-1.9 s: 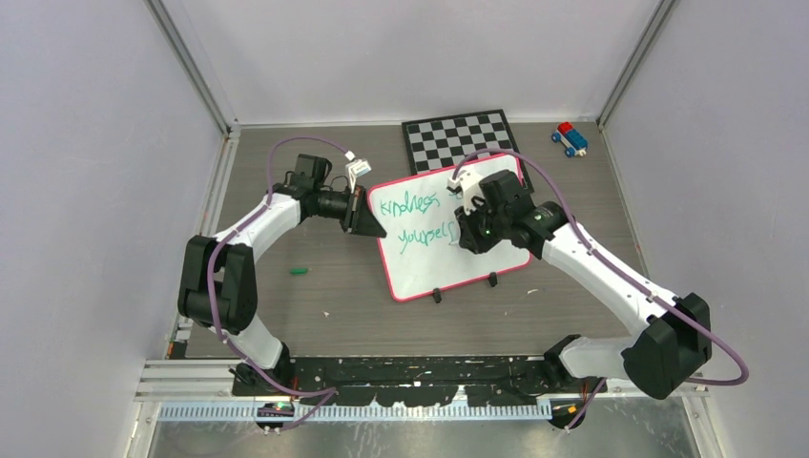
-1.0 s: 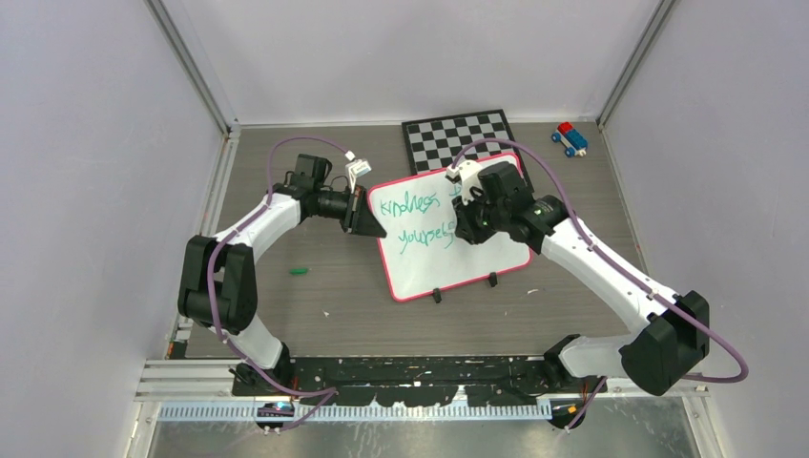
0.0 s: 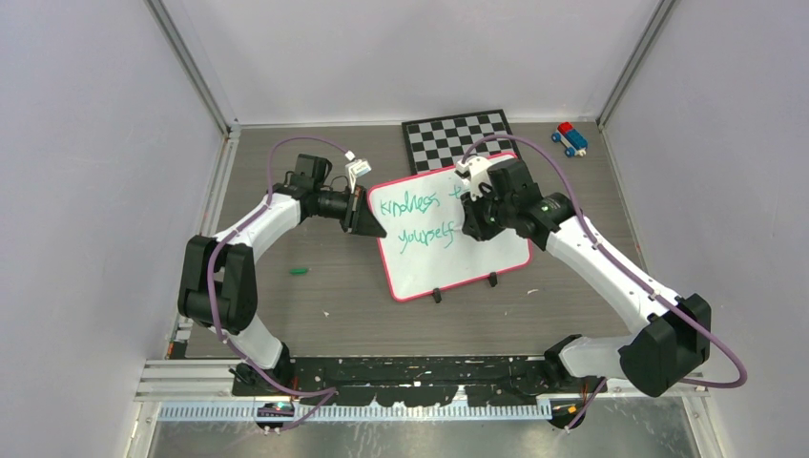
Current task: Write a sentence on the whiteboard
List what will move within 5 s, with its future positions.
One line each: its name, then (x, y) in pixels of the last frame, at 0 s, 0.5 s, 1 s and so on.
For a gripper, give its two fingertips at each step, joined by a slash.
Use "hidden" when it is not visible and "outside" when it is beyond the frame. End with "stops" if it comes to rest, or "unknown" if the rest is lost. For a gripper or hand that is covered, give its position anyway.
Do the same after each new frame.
whiteboard marker: (465, 229) (468, 232) (479, 225) (480, 222) (477, 224) (476, 234) (476, 238) (476, 235) (480, 233) (487, 230) (488, 226)
robot's right gripper: (467, 229)/(470, 227) (468, 233)/(472, 230) (481, 225)/(485, 223) (482, 222)/(486, 220) (477, 224)/(481, 222) (479, 235)/(483, 233) (472, 243)/(476, 241) (474, 235)/(477, 233) (482, 233)/(486, 231) (492, 228)/(495, 226) (491, 226)/(495, 224)

